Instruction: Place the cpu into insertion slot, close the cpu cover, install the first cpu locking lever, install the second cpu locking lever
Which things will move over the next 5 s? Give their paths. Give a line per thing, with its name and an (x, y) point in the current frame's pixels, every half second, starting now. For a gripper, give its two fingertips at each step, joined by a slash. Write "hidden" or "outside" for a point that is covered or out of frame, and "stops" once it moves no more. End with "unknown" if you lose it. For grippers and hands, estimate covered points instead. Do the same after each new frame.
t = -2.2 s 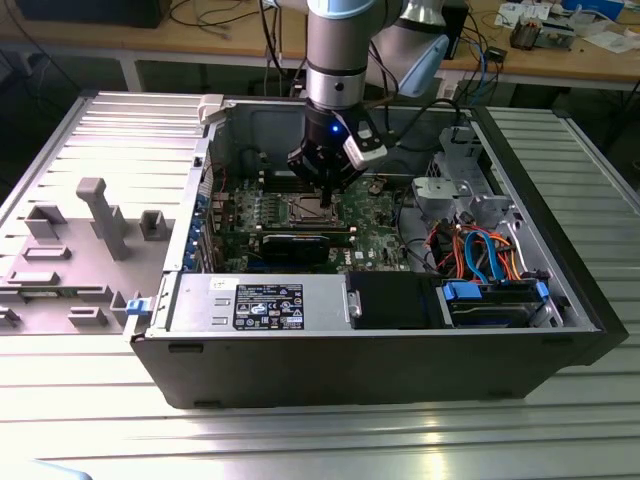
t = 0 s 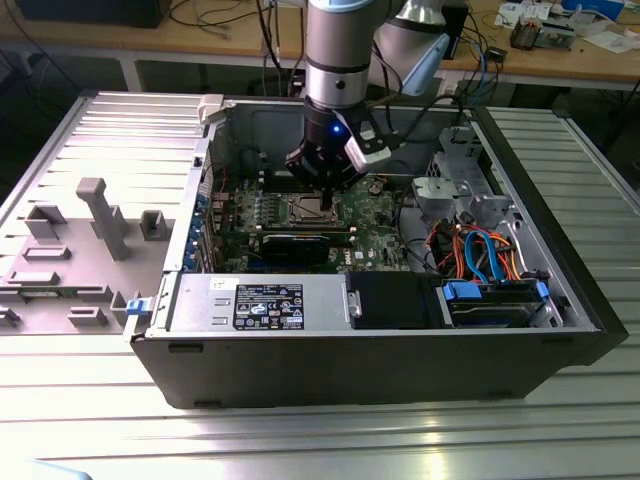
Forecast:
gripper: (325, 207)/(325, 207) (321, 210)/(321, 210) (319, 212)/(318, 212) (312, 213)/(312, 213) stops

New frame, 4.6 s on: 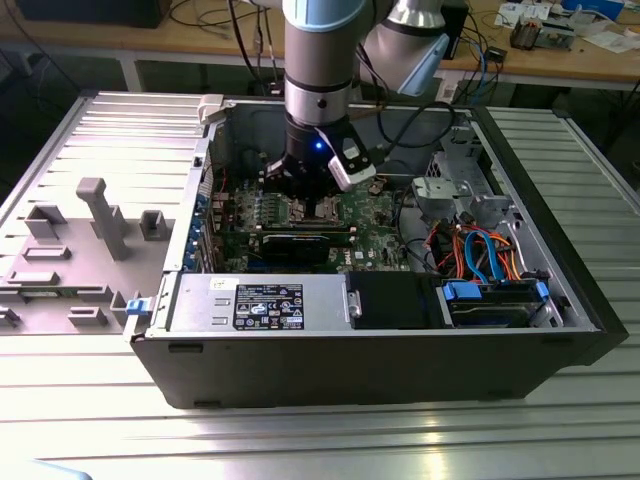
gripper: (310, 214)/(310, 214) (310, 216)/(309, 216) (305, 215)/(305, 215) (305, 217)/(304, 217) (305, 215)/(304, 216) (305, 209)/(305, 209) (303, 212)/(302, 212) (302, 215)/(301, 215) (294, 215)/(293, 215) (290, 217)/(290, 217) (290, 219)/(290, 220)

